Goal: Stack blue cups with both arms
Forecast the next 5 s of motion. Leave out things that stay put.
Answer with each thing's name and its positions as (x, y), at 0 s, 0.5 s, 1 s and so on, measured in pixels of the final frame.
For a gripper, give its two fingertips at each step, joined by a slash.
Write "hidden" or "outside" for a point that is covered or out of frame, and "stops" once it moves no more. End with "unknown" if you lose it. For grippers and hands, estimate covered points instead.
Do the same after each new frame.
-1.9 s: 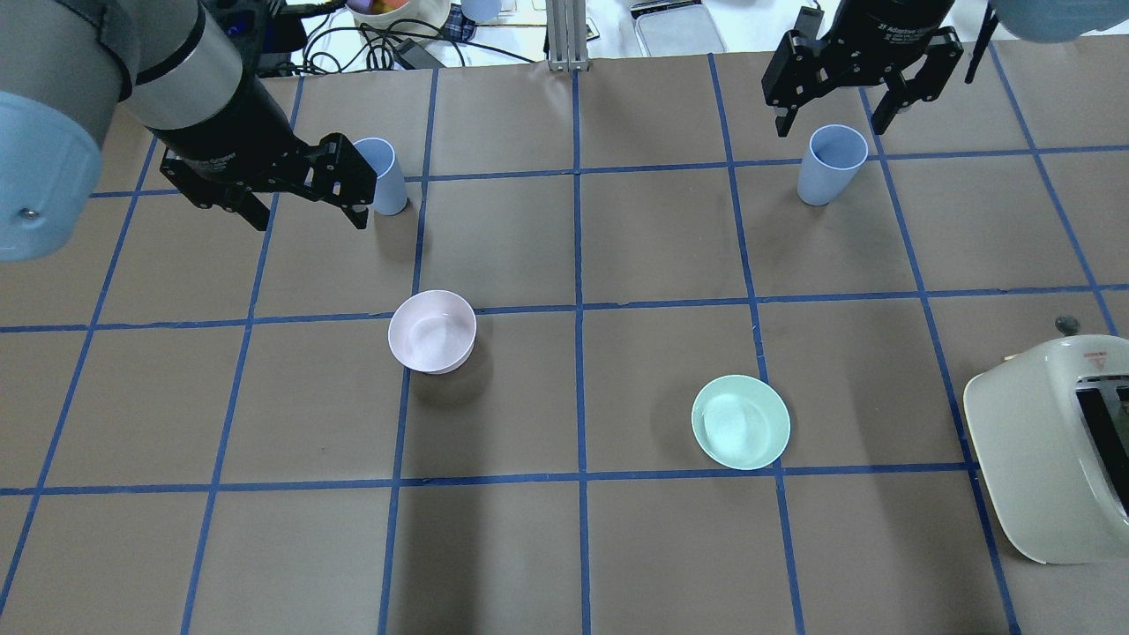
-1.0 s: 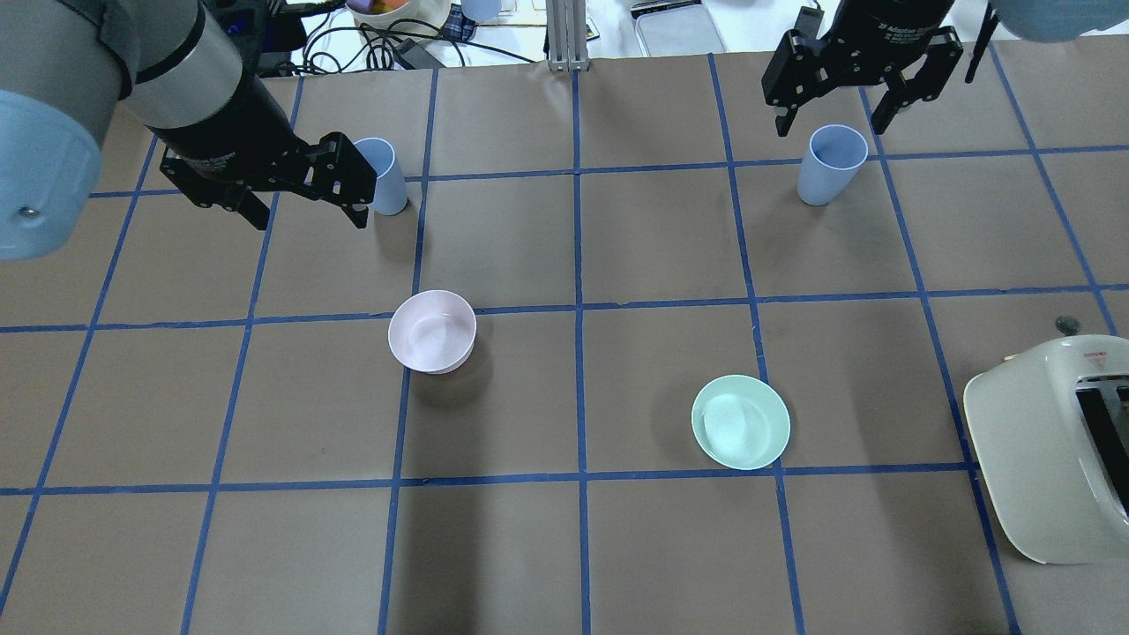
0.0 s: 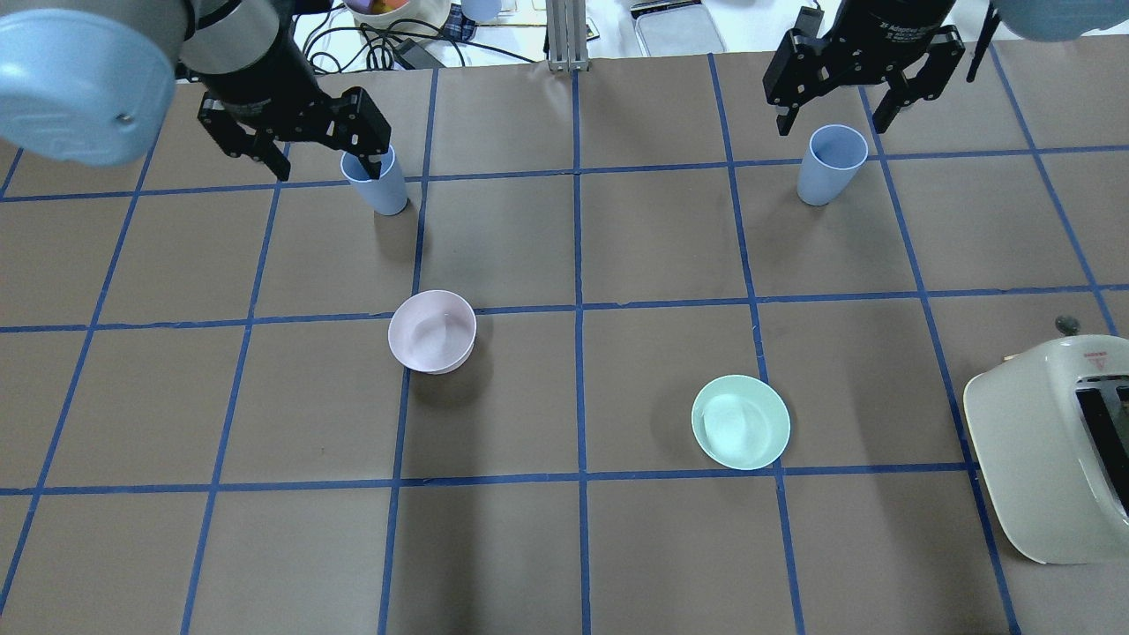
blue cup: (376, 176) (376, 176) (376, 176) (381, 174) (418, 158) (528, 187) (563, 228) (572, 237) stops
robot's left gripper: (288, 176)/(371, 174) (333, 95)/(399, 96) (351, 129)/(409, 127) (379, 163)/(408, 162) (415, 147)/(418, 147) (555, 170)/(558, 170) (585, 219)/(589, 219) (559, 218)/(603, 213) (433, 201)/(518, 195) (309, 204)/(398, 198) (289, 206)/(378, 203)
robot's right gripper: (785, 129)/(872, 128) (785, 129)/(872, 128) (785, 129)/(872, 127) (785, 129)/(872, 128) (785, 129)/(872, 128) (785, 130)/(873, 128) (788, 129)/(876, 128) (789, 130)/(877, 128) (826, 117)/(913, 118) (878, 97)/(951, 99) (866, 112)/(930, 115)

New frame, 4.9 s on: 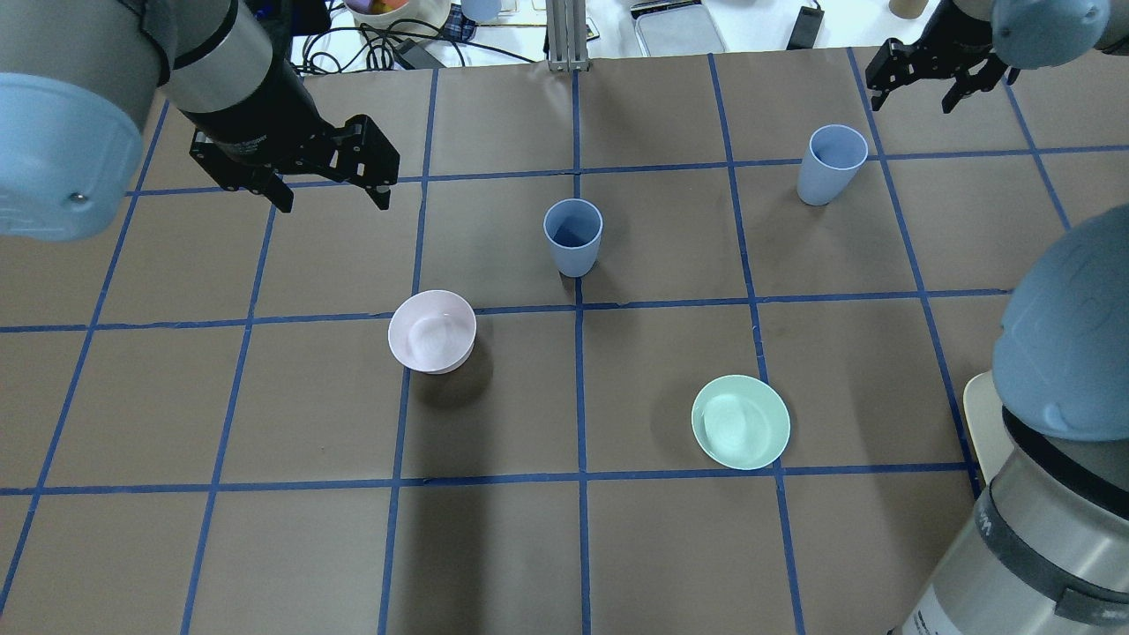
blue cup: (831, 164) (831, 164) (831, 164) (826, 161) (795, 137) (701, 146) (584, 171) (567, 184) (568, 191) (570, 201) (572, 211)
robot's right gripper: (877, 104)/(943, 106) (847, 135)/(906, 138) (836, 152)/(883, 156) (852, 158)/(857, 158) (831, 128)/(834, 128) (712, 135)/(715, 136) (617, 167)/(621, 167) (597, 181)/(600, 181) (599, 187)/(603, 188) (600, 198)/(605, 198) (594, 194)/(634, 197)

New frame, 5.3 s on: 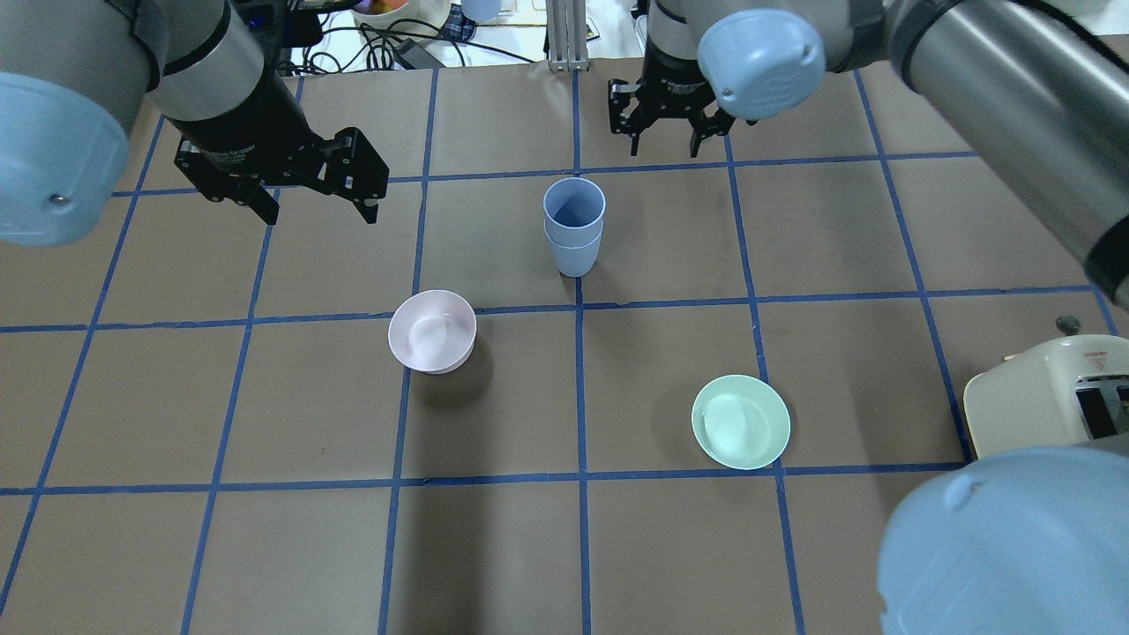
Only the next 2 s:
robot's right gripper: (638, 153)/(688, 155) (742, 100)/(823, 96) (780, 114)/(872, 105) (786, 136)/(879, 125) (794, 146)/(886, 135)

